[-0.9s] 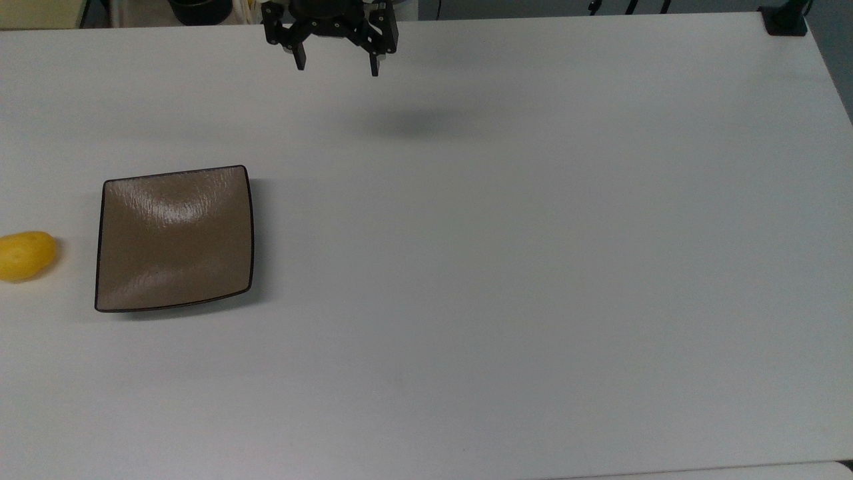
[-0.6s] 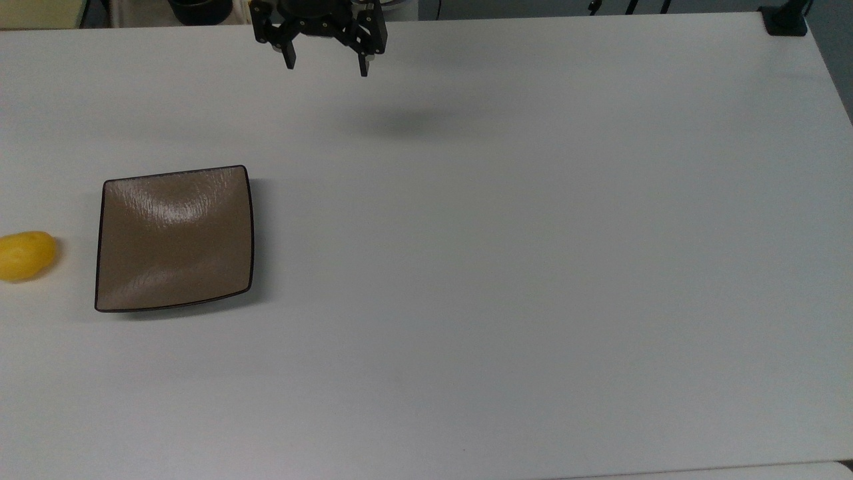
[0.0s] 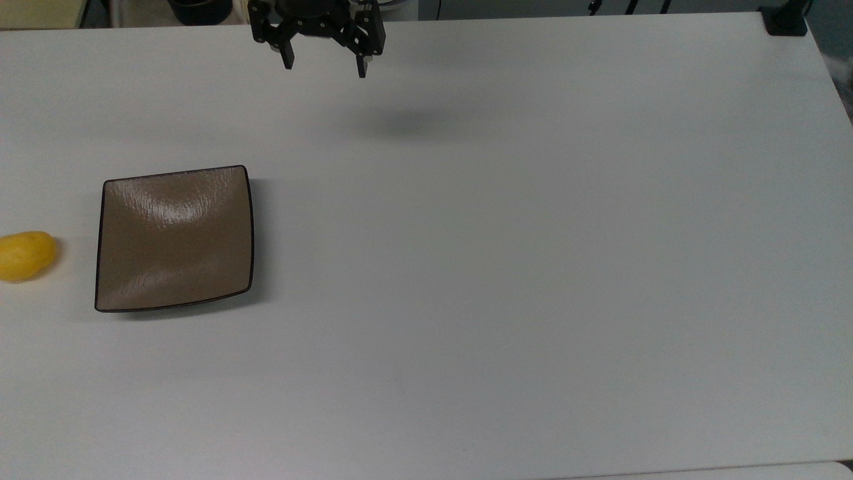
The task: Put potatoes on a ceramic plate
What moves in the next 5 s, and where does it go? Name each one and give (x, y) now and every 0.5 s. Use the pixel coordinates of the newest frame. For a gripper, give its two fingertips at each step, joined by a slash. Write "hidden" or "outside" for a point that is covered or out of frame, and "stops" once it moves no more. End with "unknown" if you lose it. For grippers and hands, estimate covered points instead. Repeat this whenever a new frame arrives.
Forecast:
yellow potato: (23, 256) (23, 256) (23, 256) (23, 256) (23, 256) (22, 257) (18, 257) (12, 254) (20, 229) (94, 223) (167, 225)
gripper: (293, 64)/(360, 71) (246, 85)/(302, 110) (131, 105)/(163, 144) (64, 129)/(84, 171) (26, 192)/(42, 235) (17, 215)/(33, 258) (19, 227)/(37, 268) (18, 237)/(31, 267) (22, 212)/(39, 242) (93, 191)/(121, 218) (130, 196)/(167, 227)

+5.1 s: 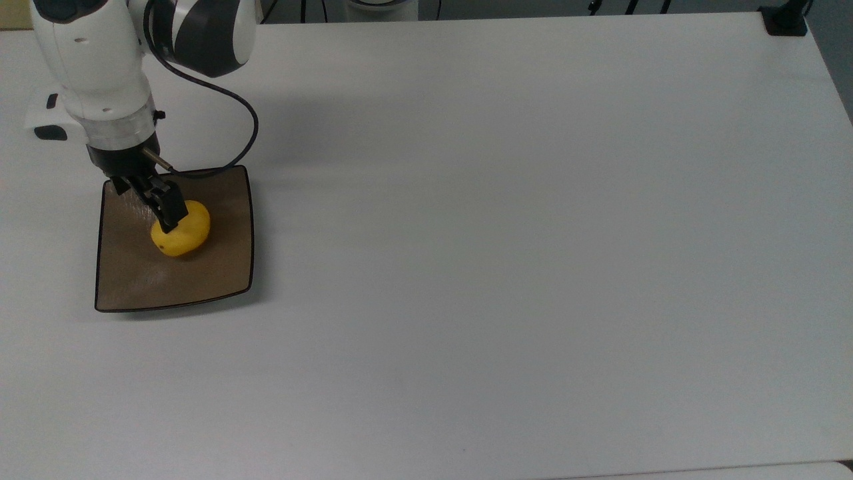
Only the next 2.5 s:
yellow potato: (180, 228) (190, 246) (187, 253) stops
gripper: (127, 193)/(169, 227) (131, 174)/(178, 207) (220, 101)/(284, 116) (299, 62)/(367, 66) stops

